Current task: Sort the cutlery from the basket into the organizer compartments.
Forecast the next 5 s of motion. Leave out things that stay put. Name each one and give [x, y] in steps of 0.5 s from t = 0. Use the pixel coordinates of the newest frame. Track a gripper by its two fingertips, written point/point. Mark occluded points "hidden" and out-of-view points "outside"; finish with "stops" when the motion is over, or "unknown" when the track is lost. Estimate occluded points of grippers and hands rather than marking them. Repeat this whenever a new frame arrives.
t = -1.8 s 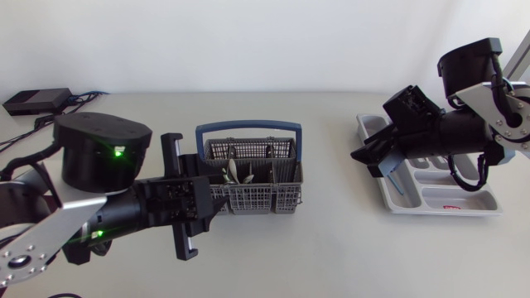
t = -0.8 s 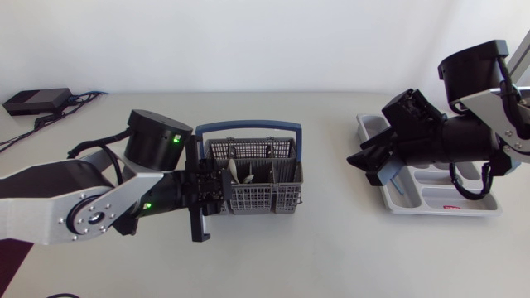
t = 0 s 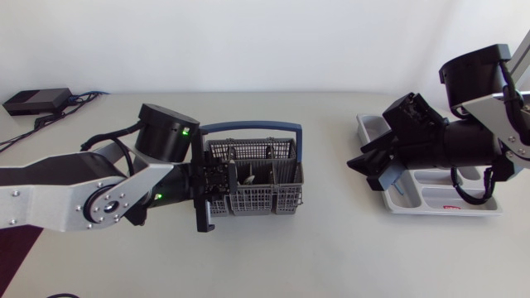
small metal spoon: [238, 181] [240, 177] [239, 171] [234, 179] [267, 166] [282, 166] [291, 170] [295, 172] [300, 174] [327, 178] [354, 183]
robot's left gripper: [233, 183]/[233, 184] [234, 177]/[234, 177] [228, 153]/[228, 153] [217, 167]/[217, 167] [242, 154]/[242, 154] [254, 155]/[254, 155] [266, 161]/[266, 161] [266, 164]/[266, 164] [267, 165]/[267, 165] [261, 130]/[277, 141] [217, 98]/[238, 109]
robot's right gripper: [346, 167]/[361, 152] [344, 168]/[360, 152] [337, 173]/[354, 153] [331, 173]/[350, 150] [305, 179]/[327, 149] [290, 183]/[310, 153] [278, 178]/[288, 160] [280, 174]/[284, 166] [285, 171]/[285, 170] [292, 179]/[293, 179] [343, 183]/[343, 183]

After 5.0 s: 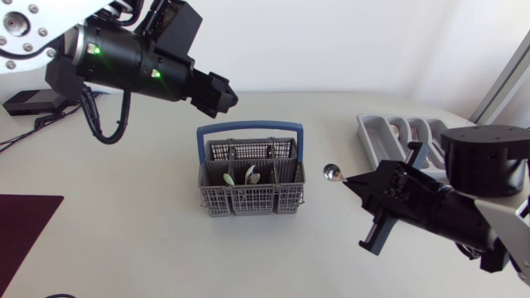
small metal spoon: [354, 183] [390, 185] [425, 188] [447, 192] [447, 198] [448, 205] stops
robot's left gripper: [217, 98]/[238, 109] [200, 123]/[220, 140] [200, 137]/[218, 156] [204, 141]/[221, 162] [212, 146]/[229, 169] [201, 147]/[218, 170] [195, 166]/[207, 193] [202, 169]/[206, 199] [203, 171]/[207, 200] [200, 180]/[206, 206] [200, 186]/[209, 210]
robot's right gripper: [343, 183]/[343, 183] [384, 191]/[384, 191] [421, 187]/[421, 187] [443, 193]/[443, 193] [448, 204]/[447, 202] [454, 206]/[453, 180] [408, 192]/[409, 157] [356, 208]/[359, 171] [291, 199]/[306, 164] [242, 177]/[262, 158] [224, 189]/[240, 176]

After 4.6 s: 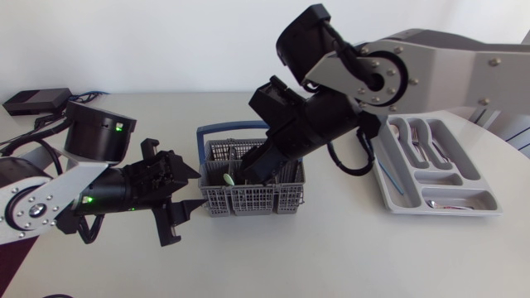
green plastic spoon: [234, 188] hidden hidden hidden hidden [238, 172] [291, 148] [397, 156] [458, 186] [459, 203] [460, 207]
robot's left gripper: [200, 182]/[206, 208] [199, 190]/[208, 213] [197, 194]/[206, 218] [197, 194]/[206, 217] [198, 194]/[207, 218] [200, 196]/[209, 220] [204, 195]/[213, 220] [207, 199]/[216, 224] stops
robot's right gripper: [238, 178]/[257, 162] [221, 186]/[237, 174] [222, 182]/[234, 173] [225, 182]/[230, 179] [225, 181]/[226, 180] [222, 163]/[222, 163] [275, 111]/[275, 111] [410, 151]/[410, 151] [463, 184]/[463, 184] [462, 192]/[462, 192] [448, 194]/[469, 186]

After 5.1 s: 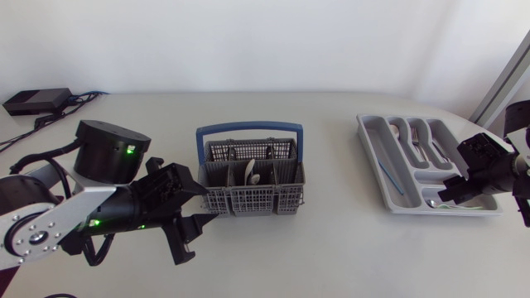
metal teaspoon: [249, 186] [249, 186] [249, 186] hidden hidden hidden [249, 187] [249, 187] [251, 188] [254, 178] [333, 185]
robot's left gripper: [207, 198]/[217, 223] [208, 198]/[217, 223] [213, 199]/[222, 223] [218, 193]/[228, 216] [221, 190]/[230, 214] [227, 186]/[236, 209] stops
robot's right gripper: [448, 192]/[472, 183] [381, 174]/[405, 158] [307, 185]/[329, 173] [265, 172]/[293, 168] [251, 183]/[274, 181] [248, 183]/[264, 182] [247, 180]/[255, 180] [247, 178]/[249, 178] [247, 178]/[247, 178] [249, 166]/[249, 166] [351, 137]/[351, 137]

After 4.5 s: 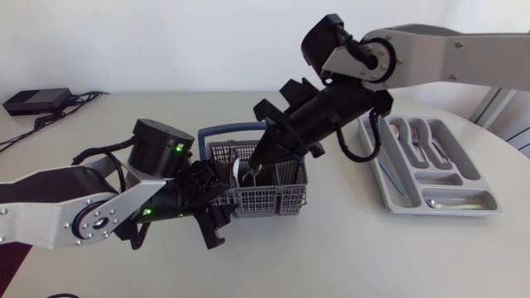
metal teaspoon: [254, 178] [333, 185] [413, 192] [474, 198] [462, 200] [450, 202] [443, 204] stops
robot's left gripper: [228, 189]/[237, 213] [227, 190]/[236, 213] [227, 188]/[236, 213] [227, 186]/[236, 211] [226, 186]/[235, 212] [224, 185]/[234, 211] [222, 186]/[232, 212] [218, 182]/[229, 206] [222, 172]/[234, 193] [226, 154]/[241, 173] [228, 153]/[244, 170]
robot's right gripper: [249, 166]/[249, 166] [351, 137]/[351, 137] [442, 181]/[442, 181] [472, 196]/[472, 196] [449, 203]/[452, 204] [429, 172]/[451, 182] [358, 166]/[382, 168] [293, 170]/[319, 165] [278, 170]/[310, 166] [305, 173]/[335, 173] [309, 176]/[338, 176]

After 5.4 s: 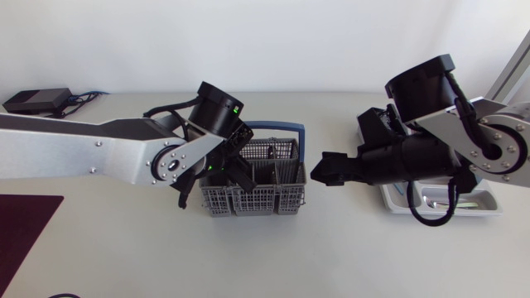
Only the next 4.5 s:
white plastic spoon: hidden hidden [238, 180] [237, 179] [238, 179] [238, 179] [239, 175] [240, 163] [239, 145] [258, 154]
robot's left gripper: [227, 153]/[243, 169] [233, 161]/[234, 162] [231, 158]/[237, 164] [223, 161]/[232, 167] [227, 166]/[236, 172] [229, 170]/[234, 173] [238, 168]/[238, 168] [244, 159]/[244, 159] [236, 133]/[236, 133] [246, 133]/[246, 133]
robot's right gripper: [310, 177]/[339, 178] [310, 179]/[339, 179] [311, 179]/[340, 179] [311, 183]/[339, 183] [310, 183]/[339, 183] [311, 186]/[339, 185] [311, 187]/[339, 186] [307, 189]/[336, 188] [309, 184]/[337, 177] [302, 183]/[329, 163]

